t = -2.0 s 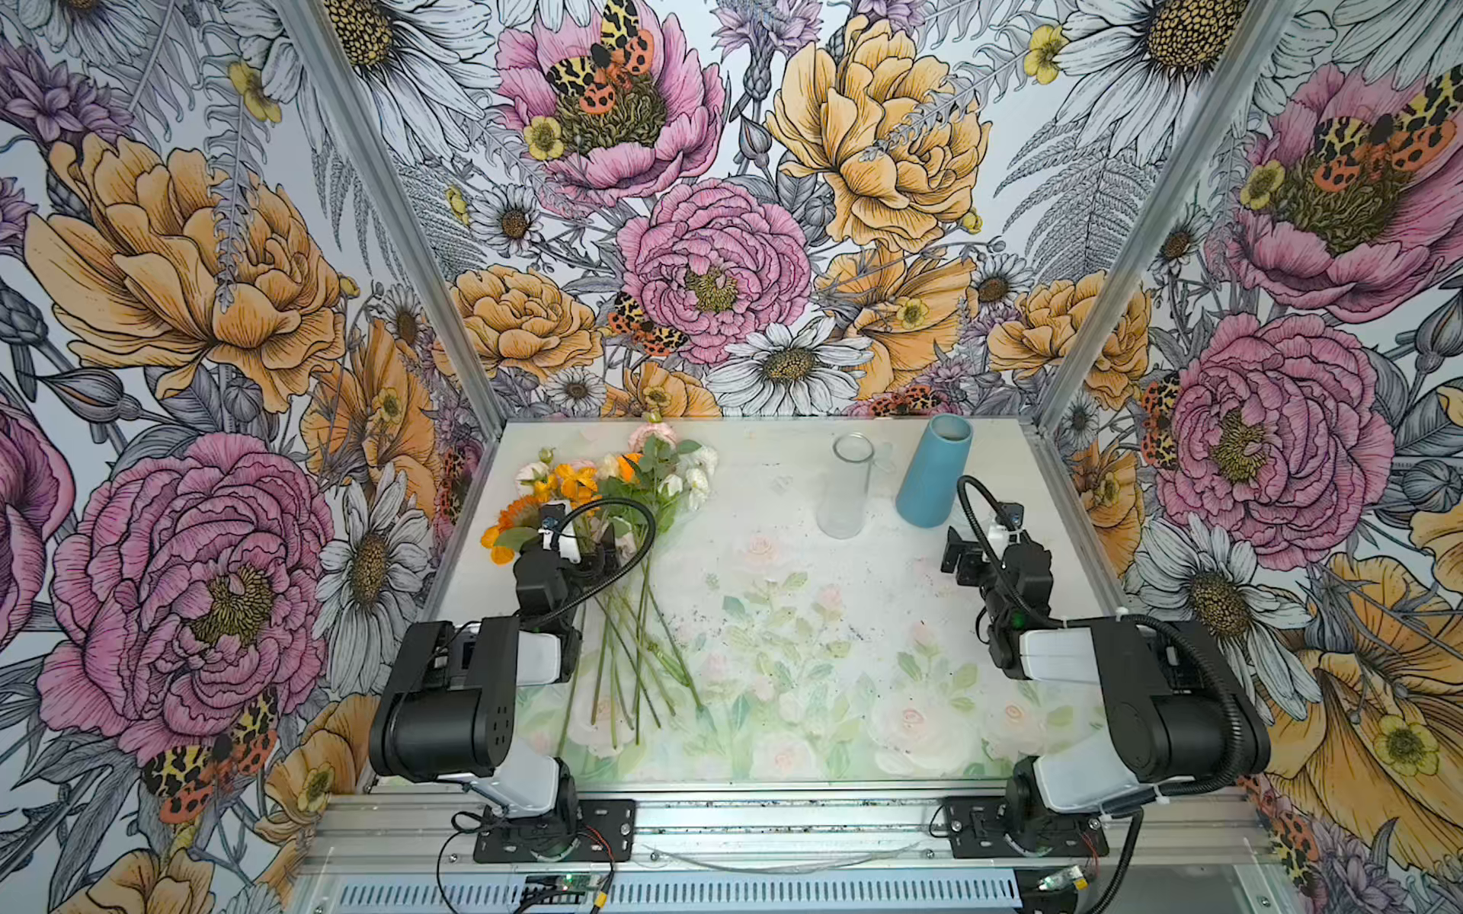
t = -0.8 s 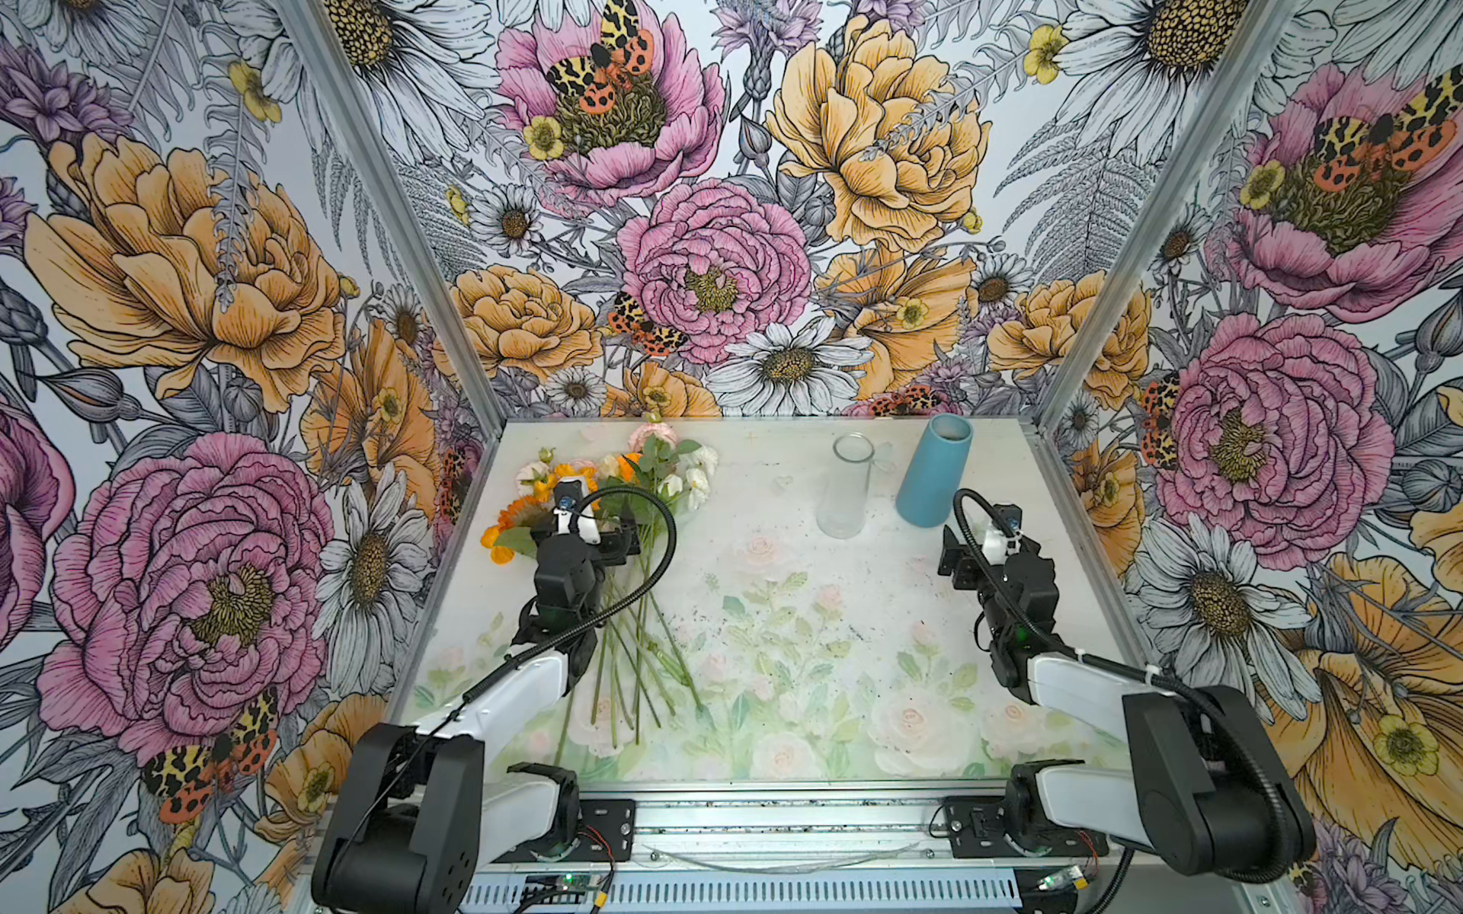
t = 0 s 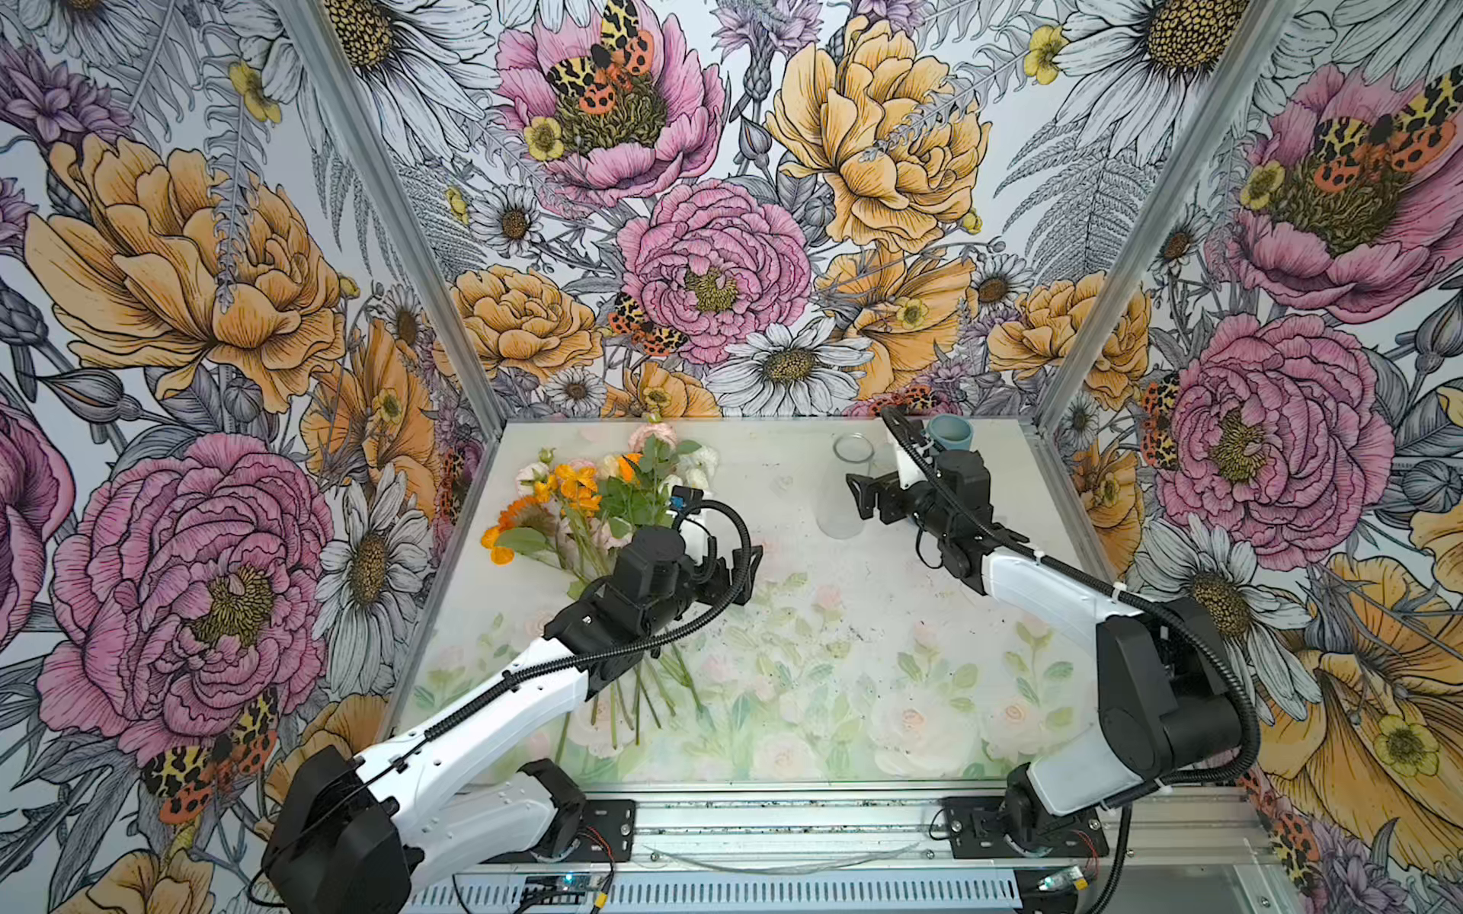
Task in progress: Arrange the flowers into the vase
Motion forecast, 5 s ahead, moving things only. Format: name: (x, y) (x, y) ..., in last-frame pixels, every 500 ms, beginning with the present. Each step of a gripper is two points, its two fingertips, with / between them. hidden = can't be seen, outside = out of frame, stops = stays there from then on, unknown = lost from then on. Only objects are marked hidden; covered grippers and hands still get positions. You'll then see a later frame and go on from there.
clear glass vase: (846, 484) (846, 484) (846, 484) (846, 485) (848, 486) (835, 516) (821, 551) (806, 587) (799, 608) stops
robot's left gripper: (704, 538)/(760, 551) (704, 542)/(760, 554) (704, 542)/(760, 553) (701, 541)/(757, 552) (695, 541)/(752, 551) (689, 551)/(746, 559) (660, 580)/(714, 574) (657, 609)/(709, 596) (699, 610)/(743, 605) (710, 599)/(752, 596) (670, 557)/(718, 546)
robot's right gripper: (849, 476)/(898, 459) (835, 462)/(882, 446) (831, 460)/(874, 445) (834, 455)/(868, 442) (834, 455)/(867, 443) (822, 485)/(854, 468) (784, 541)/(814, 512) (771, 591)/(800, 558) (777, 595)/(808, 564) (775, 589)/(817, 550) (790, 588)/(839, 543)

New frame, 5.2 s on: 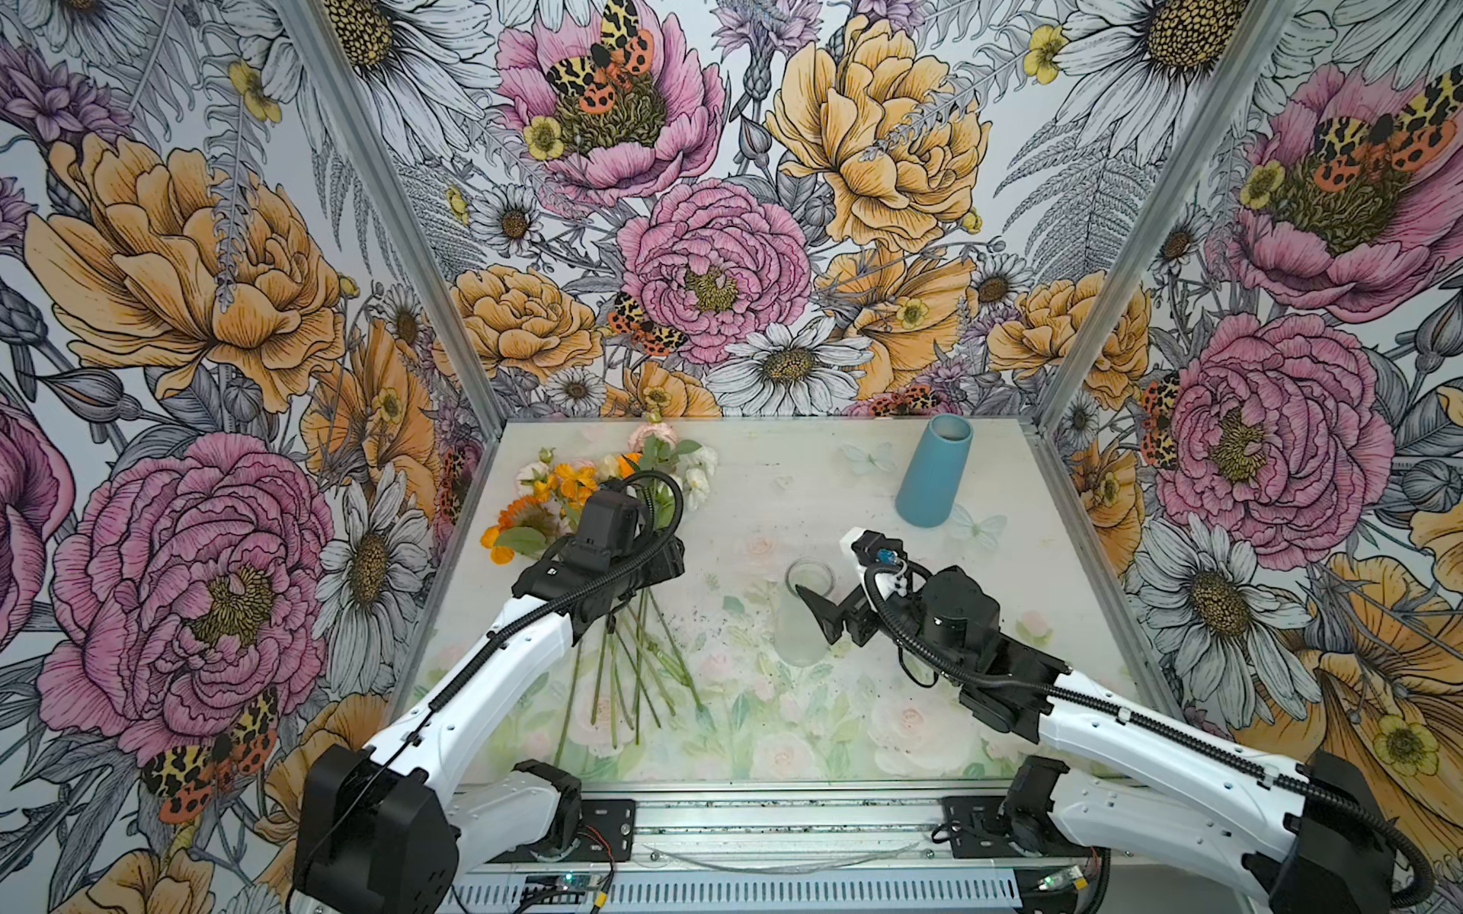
orange poppy stem: (585, 526) (585, 526) (585, 526) (587, 522) (590, 516) (593, 510) (613, 498) (630, 482) (634, 474) (635, 472) (622, 468)
branching yellow-orange poppy stem: (567, 539) (567, 539) (567, 539) (570, 534) (574, 526) (579, 517) (601, 502) (622, 484) (627, 476) (628, 474) (616, 472)
dark orange gerbera: (535, 562) (535, 562) (535, 562) (539, 560) (546, 556) (553, 552) (561, 548) (571, 541) (584, 533) (596, 526) (598, 525)
robot's left gripper: (645, 559)/(682, 548) (598, 578)/(617, 568) (606, 590)/(619, 583) (608, 597)/(619, 591) (613, 596)/(614, 595) (607, 582)/(608, 581) (612, 547)/(613, 546) (637, 542)/(638, 541) stops
robot's right gripper: (797, 588)/(847, 541) (778, 582)/(817, 520) (731, 628)/(761, 564) (732, 628)/(761, 563) (734, 628)/(763, 562) (733, 628)/(763, 563) (711, 621)/(742, 561) (670, 594)/(705, 551) (645, 574)/(677, 543) (642, 562)/(657, 548) (638, 564)/(644, 557)

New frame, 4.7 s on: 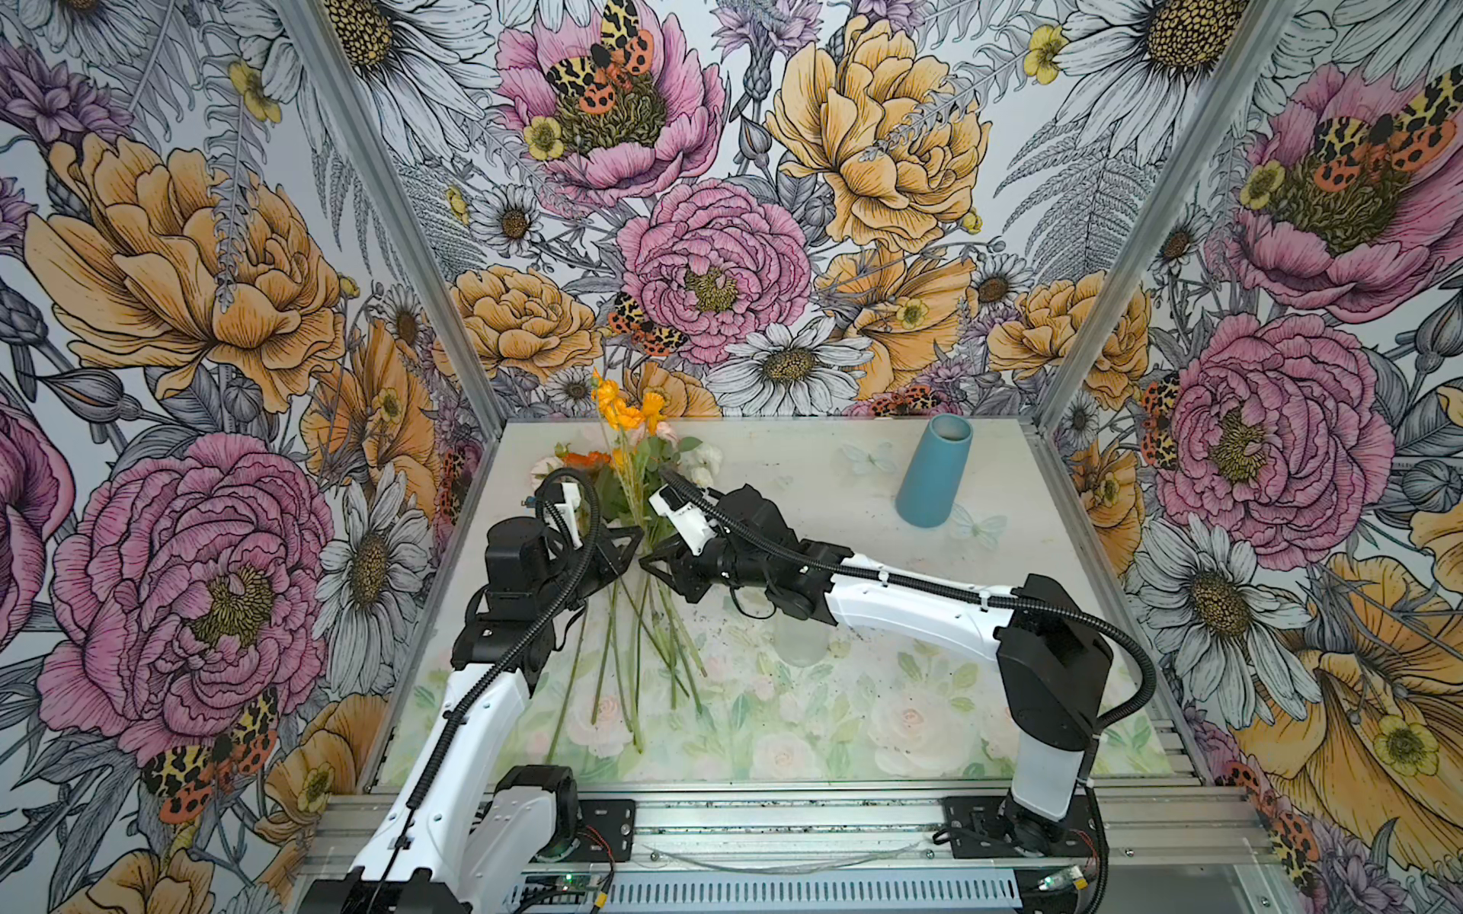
orange poppy stem: (636, 471) (613, 466) (616, 434) (615, 423) (614, 428) (617, 433) (635, 372) (658, 294) (676, 334) (695, 325) (683, 333)
branching yellow-orange poppy stem: (629, 473) (608, 471) (611, 445) (609, 441) (604, 453) (600, 466) (586, 472) (570, 477) (543, 516) (537, 527) (537, 528)
robot's left gripper: (640, 532)/(641, 531) (632, 532)/(632, 532) (612, 541)/(632, 531) (594, 547)/(625, 532) (612, 521)/(624, 515) (623, 521)/(624, 520) (612, 520)/(614, 519) (599, 537)/(601, 536) (600, 525)/(640, 509) (646, 491)/(681, 493) (697, 460)/(719, 466)
robot's right gripper: (641, 561)/(654, 549) (642, 562)/(646, 558) (641, 540)/(645, 537) (637, 515)/(639, 513) (634, 517)/(637, 515) (648, 482)/(651, 480) (678, 420)/(681, 419) (704, 396)/(705, 395) (716, 435)/(719, 434) (731, 435)/(733, 433) (726, 454)/(728, 450)

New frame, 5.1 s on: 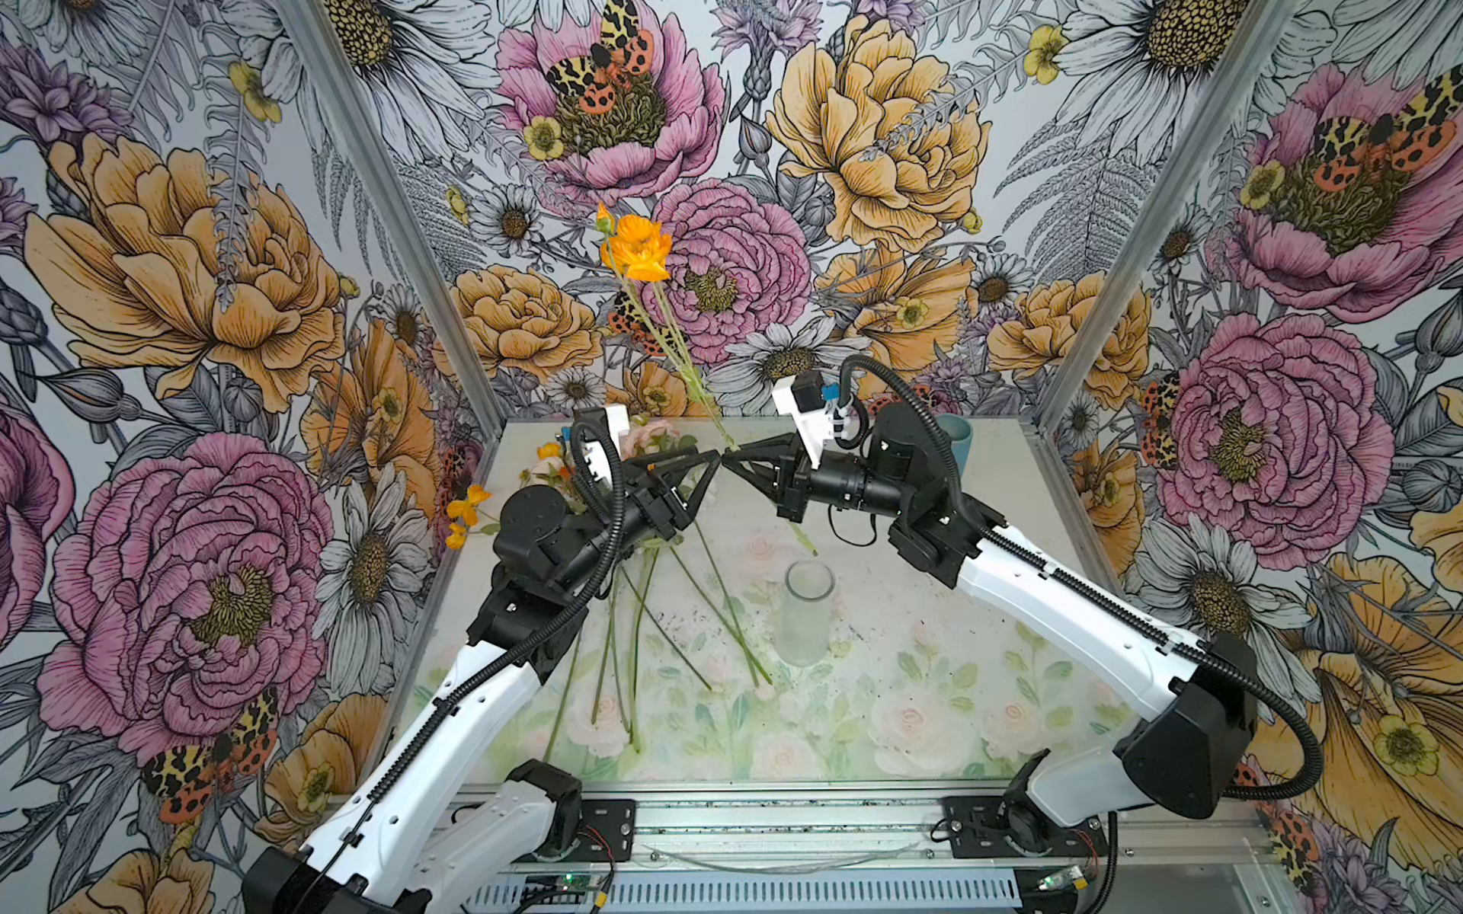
orange poppy stem: (679, 336) (672, 349) (689, 341) (737, 360) (776, 402) (815, 444) (831, 475) (805, 471) stops
robot's left gripper: (697, 449)/(718, 455) (711, 436)/(724, 441) (722, 442)/(723, 443) (769, 476)/(771, 477) (767, 476)/(769, 477) (799, 527)/(801, 528) (814, 563)/(818, 566) (804, 554)/(818, 564) (639, 492)/(674, 486) (563, 550)/(579, 524) (553, 550)/(560, 525)
robot's right gripper: (725, 457)/(727, 453) (718, 471)/(720, 467) (717, 474)/(724, 464) (788, 526)/(823, 487) (803, 586)/(840, 550) (807, 601)/(843, 565) (808, 600)/(845, 564) (807, 601)/(844, 565) (810, 596)/(847, 557) (784, 594)/(820, 546) (778, 595)/(813, 548)

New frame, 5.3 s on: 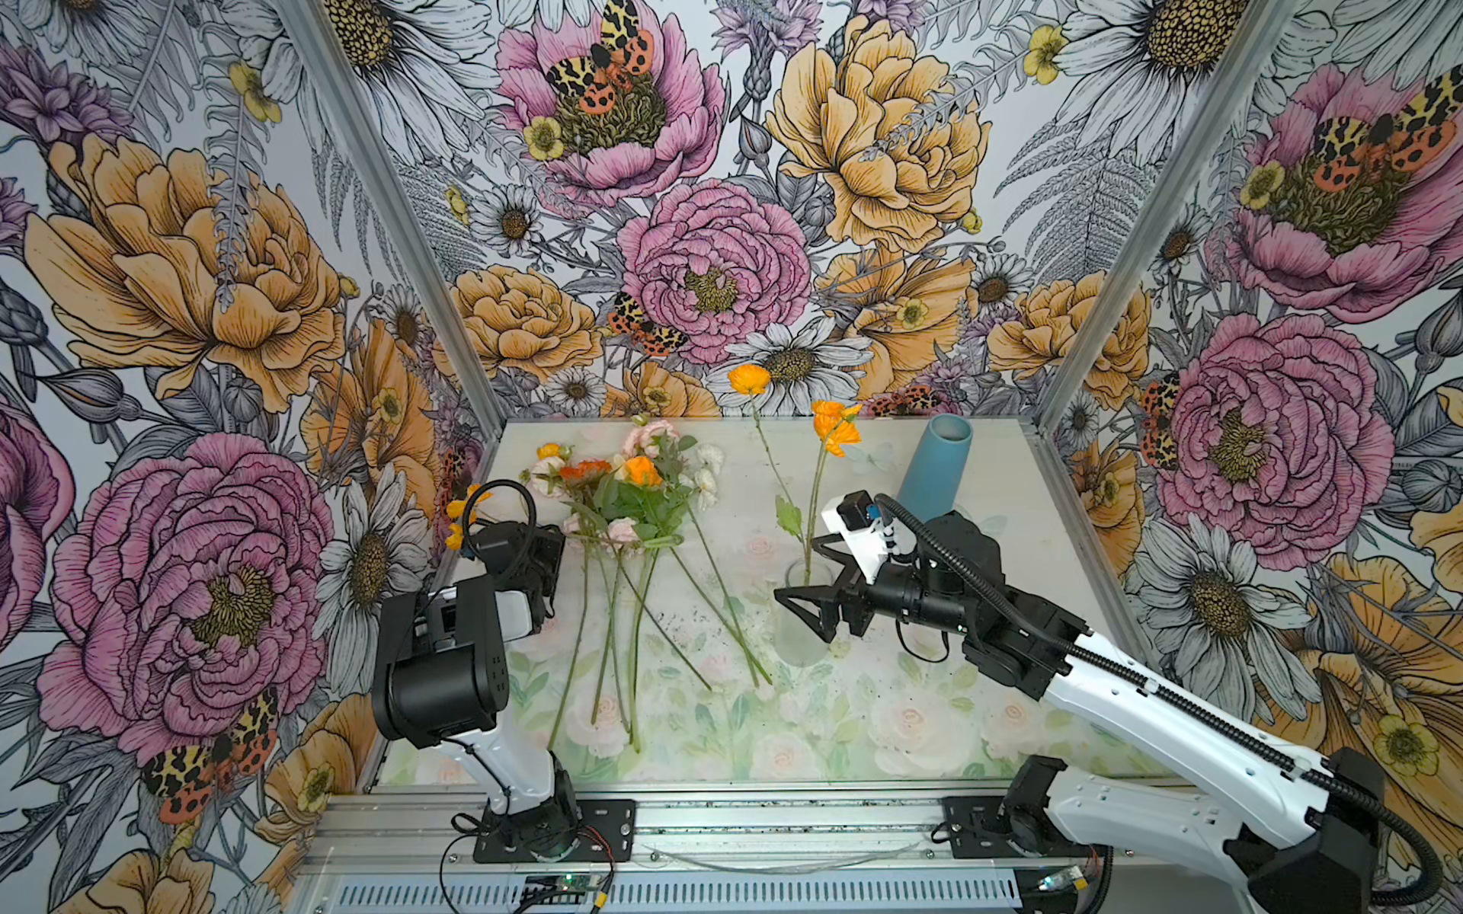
branching yellow-orange poppy stem: (537, 528) (537, 528) (541, 511) (580, 483) (671, 446) (716, 432) (729, 430) (726, 432) (750, 435) (853, 405) (875, 403)
robot's left gripper: (552, 550)/(556, 527) (552, 533)/(553, 526) (554, 526)/(554, 526) (577, 491)/(578, 490) (672, 481)/(672, 481) (711, 484)/(712, 484) (725, 482)/(726, 483) (723, 485)/(723, 486) (697, 473)/(731, 503) (693, 502)/(728, 527) (724, 534)/(755, 556)
robot's right gripper: (776, 593)/(812, 545) (751, 600)/(784, 551) (738, 606)/(771, 558) (741, 602)/(774, 554) (719, 557)/(744, 520) (704, 544)/(720, 518) (706, 538)/(719, 516) (717, 520)/(720, 515) (738, 512)/(741, 508) (818, 467)/(823, 464) (836, 459)/(840, 456)

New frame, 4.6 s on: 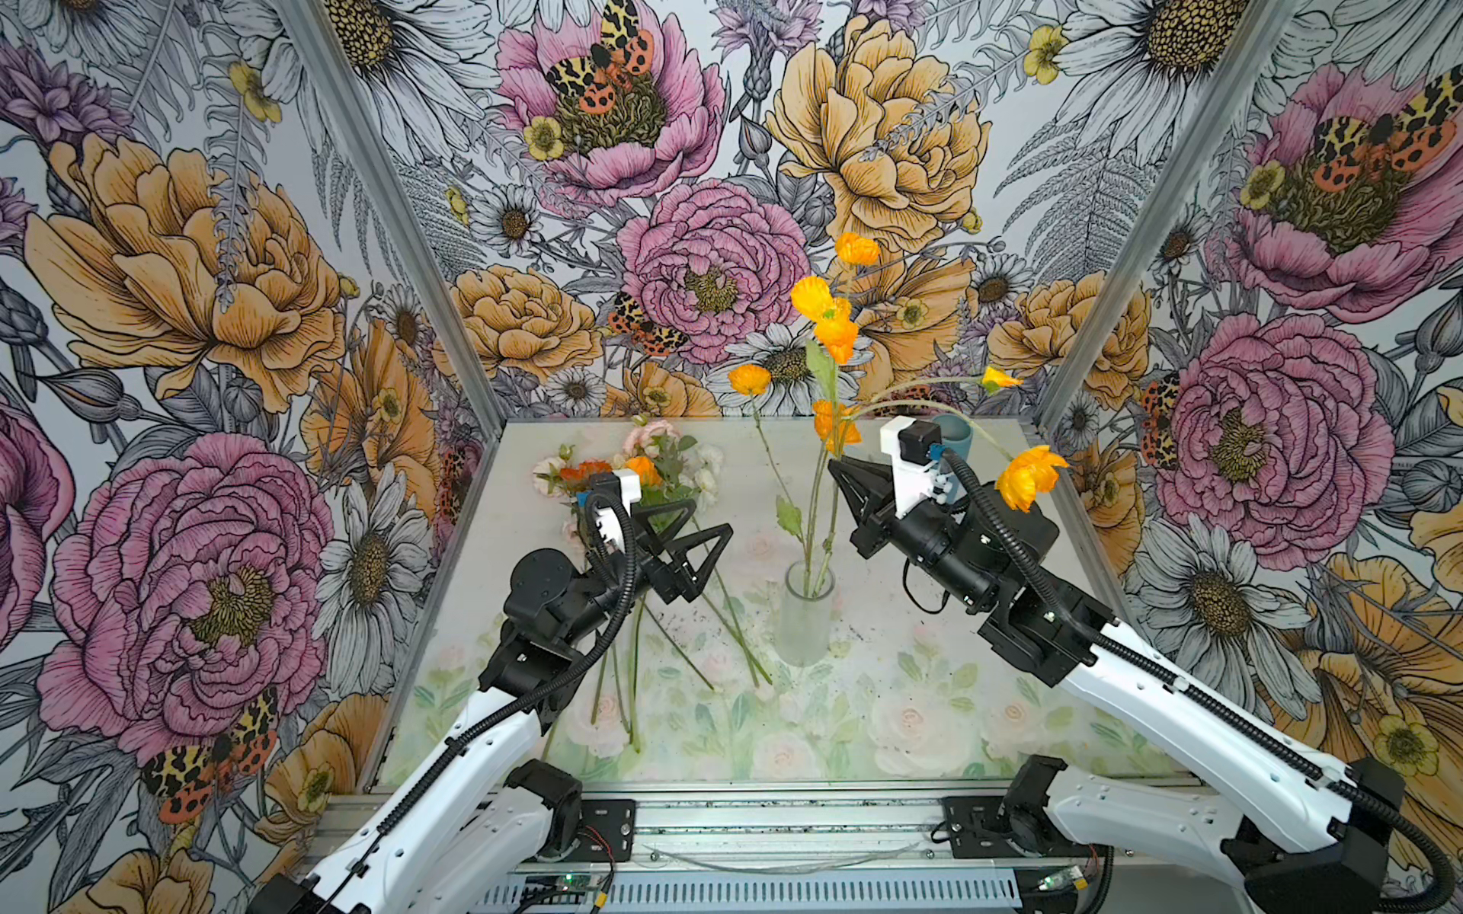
branching yellow-orange poppy stem: (875, 398) (875, 404) (847, 456) (842, 488) (833, 497) (814, 513) (808, 522) (821, 516) (821, 516) (821, 516) (847, 499)
robot's left gripper: (695, 504)/(729, 529) (735, 546)/(767, 569) (746, 582)/(786, 608) (746, 584)/(787, 610) (747, 585)/(788, 612) (742, 579)/(785, 607) (729, 563)/(774, 589) (712, 553)/(760, 575) (614, 535)/(670, 521) (594, 586)/(638, 565) (582, 586)/(613, 566)
robot's right gripper: (830, 464)/(835, 461) (834, 459)/(839, 457) (821, 502)/(825, 500) (813, 530)/(817, 528) (806, 538)/(815, 532) (796, 555)/(828, 534) (822, 564)/(873, 536) (843, 569)/(897, 543) (828, 616)/(869, 581) (825, 679)/(856, 629) (787, 688)/(808, 623)

